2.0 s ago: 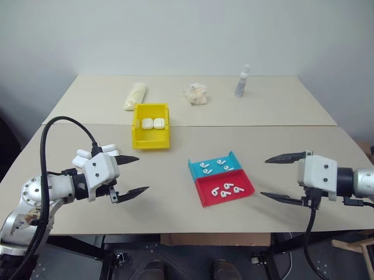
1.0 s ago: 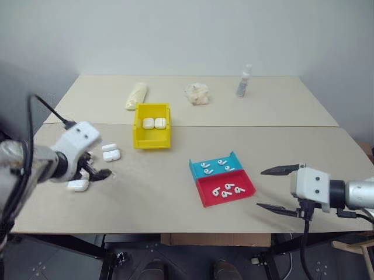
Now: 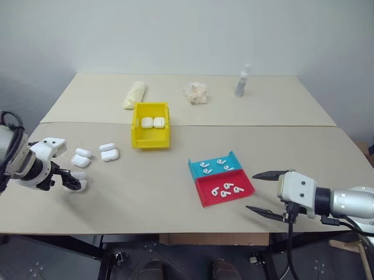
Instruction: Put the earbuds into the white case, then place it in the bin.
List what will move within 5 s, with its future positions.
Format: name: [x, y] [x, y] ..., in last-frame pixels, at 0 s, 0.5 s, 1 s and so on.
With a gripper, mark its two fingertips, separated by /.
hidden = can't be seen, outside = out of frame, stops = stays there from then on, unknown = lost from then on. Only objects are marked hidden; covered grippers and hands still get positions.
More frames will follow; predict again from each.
white earbud charging case: [77, 181] [77, 181] [77, 181] [81, 181] [102, 174] [131, 168] [150, 172] [166, 176] stops
left gripper: [60, 176]/[81, 187] [65, 182]/[91, 189] [67, 183]/[93, 187] [71, 183]/[92, 187] [94, 170]/[110, 182] [125, 164]/[141, 179] [146, 166]/[160, 183] [162, 168]/[176, 187] stops
right gripper: [252, 177]/[245, 206] [253, 177]/[246, 205] [254, 176]/[246, 204] [254, 176]/[246, 204] [257, 173]/[250, 202] [253, 173]/[247, 199] [245, 176]/[242, 197] [237, 180]/[237, 195] [237, 183]/[237, 195] [237, 184]/[237, 195] [235, 187]/[236, 192]

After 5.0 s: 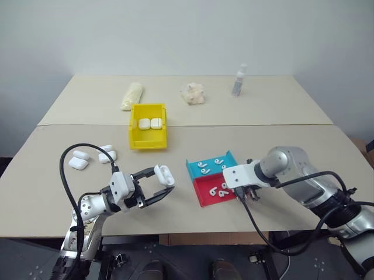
white earbud charging case: [165, 176] [165, 176] [171, 173] [179, 170] [186, 167] [185, 169] [185, 169] [185, 169] [186, 169] [178, 176] [167, 187]
white earbud: hidden hidden hidden hidden [188, 149] [186, 152] [188, 152] [185, 157] [187, 159] [180, 169] [169, 180]
left gripper: [161, 169]/[175, 187] [162, 168]/[175, 186] [168, 165]/[181, 185] [176, 160]/[189, 184] [183, 157]/[196, 183] [182, 159]/[195, 185] [182, 159]/[196, 185] [183, 159]/[196, 185] [183, 160]/[196, 185] [176, 167]/[187, 191] [166, 178]/[175, 200]
right gripper: [235, 187]/[236, 192] [235, 187]/[236, 192] [220, 173]/[220, 180] [202, 155]/[202, 164] [186, 142]/[185, 153] [183, 146]/[182, 156] [186, 146]/[184, 157] [183, 151]/[182, 162] [186, 153]/[185, 166] [203, 149]/[203, 162] [221, 144]/[223, 154]

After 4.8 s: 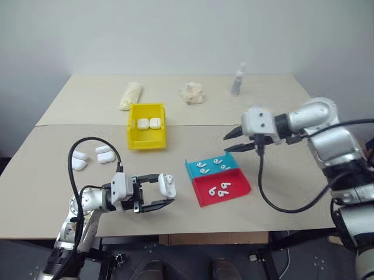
white earbud charging case: [167, 186] [167, 188] [167, 189] [167, 190] [167, 191] [167, 191] [167, 191] [167, 190] [167, 190] [170, 183] [183, 167]
white earbud: [169, 179] [168, 182] [168, 182] [167, 183] [167, 184] [168, 184] [168, 184] [167, 184] [167, 184] [170, 177] [184, 160]
white earbud: [219, 162] [219, 162] [217, 162] hidden hidden hidden hidden hidden hidden hidden [223, 112]
left gripper: [166, 177]/[175, 199] [166, 180]/[175, 201] [166, 181]/[175, 202] [165, 181]/[175, 202] [165, 182]/[175, 203] [165, 183]/[175, 204] [165, 183]/[175, 204] [165, 182]/[175, 203] [165, 182]/[175, 202] [168, 175]/[179, 196] [180, 159]/[193, 181]
right gripper: [223, 139]/[224, 150] [218, 151]/[222, 159] [215, 156]/[221, 164] [213, 159]/[220, 166] [212, 160]/[218, 167] [212, 161]/[217, 167] [212, 161]/[216, 166] [212, 161]/[216, 165] [212, 161]/[216, 165] [212, 140]/[213, 145] [224, 108]/[219, 117]

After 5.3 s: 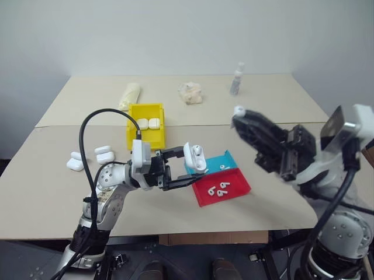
white earbud charging case: [195, 157] [198, 159] [197, 159] [197, 158] [196, 159] [204, 164] [206, 166] [205, 165] [195, 145] [169, 97] hidden
white earbud: [198, 150] [200, 152] [199, 152] [199, 151] [198, 152] [206, 156] [207, 158] hidden hidden hidden hidden
white earbud: [238, 113] [209, 146] [203, 156] [202, 158] [200, 163] [207, 166] hidden hidden hidden hidden hidden
left gripper: [192, 149]/[206, 174] [194, 151]/[208, 176] [194, 152]/[208, 176] [194, 151]/[208, 175] [193, 152]/[206, 176] [202, 155]/[211, 178] [204, 157]/[211, 180] [203, 155]/[211, 178] [191, 136]/[202, 156] [156, 101]/[175, 109] [150, 114]/[170, 124]
right gripper: [242, 110]/[233, 119] [210, 143]/[205, 152] [205, 152]/[199, 161] [205, 153]/[198, 163] [212, 155]/[203, 177] [209, 150]/[206, 158] [195, 165]/[195, 168] [193, 167]/[193, 169] [201, 156]/[201, 158] [218, 143]/[217, 145] [234, 159]/[233, 161]

